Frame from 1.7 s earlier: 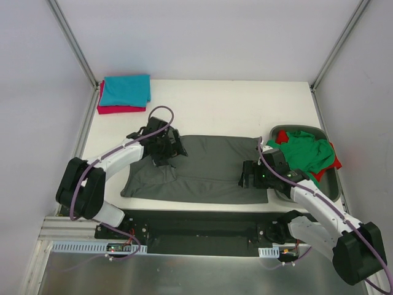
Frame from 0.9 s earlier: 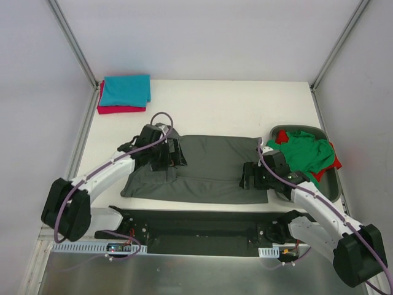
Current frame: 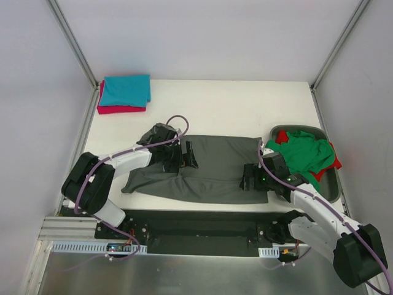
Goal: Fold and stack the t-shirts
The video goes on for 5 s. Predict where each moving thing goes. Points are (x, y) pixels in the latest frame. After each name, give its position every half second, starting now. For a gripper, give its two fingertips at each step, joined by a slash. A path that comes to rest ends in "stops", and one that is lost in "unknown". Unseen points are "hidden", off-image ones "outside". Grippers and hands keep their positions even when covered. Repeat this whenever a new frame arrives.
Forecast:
robot's left gripper: (180, 171)/(198, 166) (164, 168)/(184, 164) (137, 184)/(156, 173) (135, 185)/(151, 171) (133, 190)/(149, 176) (154, 174)/(170, 163) (177, 174)/(189, 166) (179, 175)/(190, 166) (160, 143)/(175, 135) (141, 134)/(147, 131) (145, 134)/(150, 132)
robot's right gripper: (241, 185)/(259, 185) (241, 185)/(259, 185) (224, 185)/(239, 183) (240, 183)/(257, 187) (240, 185)/(257, 186) (240, 186)/(257, 186) (242, 187)/(259, 188) (243, 188)/(261, 188) (250, 172)/(269, 171) (254, 169)/(274, 169) (254, 170)/(273, 170)

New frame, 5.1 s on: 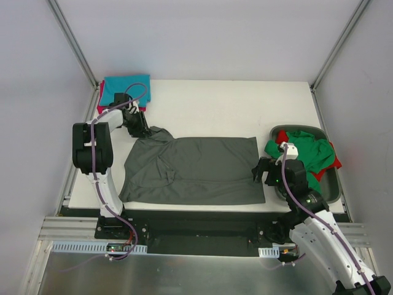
robot's left gripper: (146, 135)/(151, 133) (150, 132)/(155, 131) (143, 132)/(147, 131) (143, 130)/(143, 130) stops
robot's right gripper: (254, 170)/(273, 170) (253, 170)/(273, 170) (253, 171)/(272, 171) (252, 172)/(272, 172) (253, 167)/(272, 169) (241, 132)/(261, 134) (249, 133)/(259, 134) (251, 137)/(257, 138) (252, 141)/(255, 142) (253, 139)/(256, 140) (251, 137)/(255, 138)

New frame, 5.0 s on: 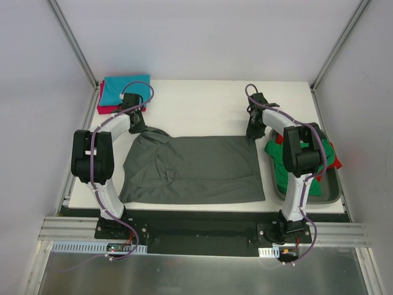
dark gray t-shirt: (191, 168) (191, 168) (192, 173) (192, 176) (192, 178) stops
robot's left gripper: (141, 130)/(142, 130) (142, 131)/(142, 130) (135, 145)/(136, 145) (133, 171)/(134, 171) (131, 171)/(132, 171) (134, 182)/(135, 182) (130, 191)/(140, 178) (136, 174)/(152, 159) (156, 177)/(174, 169) (156, 185)/(174, 178) (160, 171)/(178, 164)
robot's right gripper: (252, 137)/(255, 138) (253, 137)/(253, 137) (256, 144)/(256, 144) (255, 148)/(255, 148) (255, 149)/(255, 149) (256, 155)/(256, 155) (251, 161)/(263, 163) (227, 166)/(243, 165) (226, 172)/(243, 171) (229, 174)/(246, 173) (229, 174)/(247, 174)

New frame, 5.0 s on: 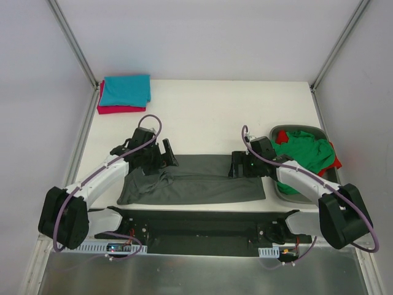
dark gray t-shirt: (192, 179) (192, 179) (192, 179) (192, 179) (198, 170) (215, 154) (215, 151) (212, 144) stops
robot's left gripper: (160, 171)/(178, 164) (161, 182)/(179, 175) (162, 177)/(179, 171) (146, 179)/(164, 169) (152, 162)/(170, 152) (197, 112)/(210, 101) (215, 105)/(224, 92) (207, 99)/(218, 86) (200, 77)/(215, 68) (177, 173)/(195, 168) (185, 195)/(196, 192)
robot's right gripper: (229, 174)/(247, 174) (230, 176)/(247, 175) (230, 174)/(248, 173) (229, 172)/(246, 170) (230, 175)/(248, 176) (223, 192)/(240, 193) (198, 201)/(213, 198) (206, 187)/(224, 184) (224, 181)/(239, 181) (229, 186)/(246, 187) (232, 189)/(249, 192)

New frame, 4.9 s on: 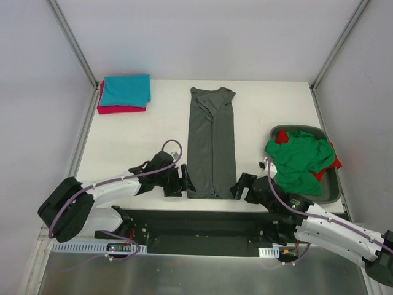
dark gray t-shirt: (212, 144) (212, 144) (212, 144) (211, 148) (210, 155) (210, 150) (211, 142) (211, 139) stops
robot's left gripper: (183, 194)/(195, 190) (191, 197)/(193, 196) (192, 196)/(193, 196) (192, 196)/(193, 196) (185, 213)/(186, 213) (191, 187)/(191, 187) (196, 150)/(196, 150) (196, 139)/(196, 138) (195, 136)/(196, 136) (187, 141)/(202, 135) (175, 154)/(192, 148)
robot's right gripper: (231, 189)/(249, 192) (233, 191)/(250, 195) (232, 191)/(242, 194) (236, 196)/(236, 196) (225, 216)/(225, 216) (229, 191)/(229, 191) (237, 161)/(237, 161) (233, 144)/(233, 144) (233, 140)/(233, 140) (227, 137)/(238, 140) (213, 147)/(229, 147)

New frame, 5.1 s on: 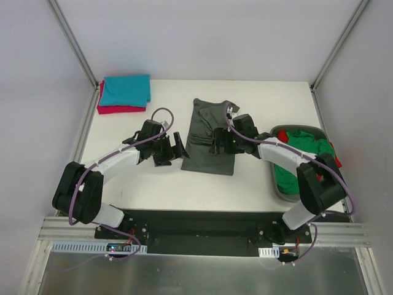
dark gray t-shirt: (211, 138) (211, 138) (211, 138) (211, 138) (211, 138) (211, 138) (211, 138) (212, 138) (210, 139) (209, 141) (204, 147)
robot's left gripper: (172, 163)/(189, 157) (170, 167)/(187, 161) (169, 171)/(186, 164) (167, 174)/(184, 167) (168, 173)/(184, 167) (177, 165)/(188, 161) (186, 166)/(188, 165) (186, 167)/(186, 167) (185, 168)/(186, 168) (185, 168)/(186, 167) (177, 182)/(178, 182)
robot's right gripper: (210, 151)/(227, 150) (211, 133)/(228, 133) (201, 140)/(217, 136) (188, 145)/(203, 141) (195, 131)/(211, 126) (225, 170)/(243, 168) (228, 173)/(245, 173) (225, 179)/(242, 179) (224, 174)/(234, 174) (228, 174)/(229, 174) (221, 189)/(221, 189)

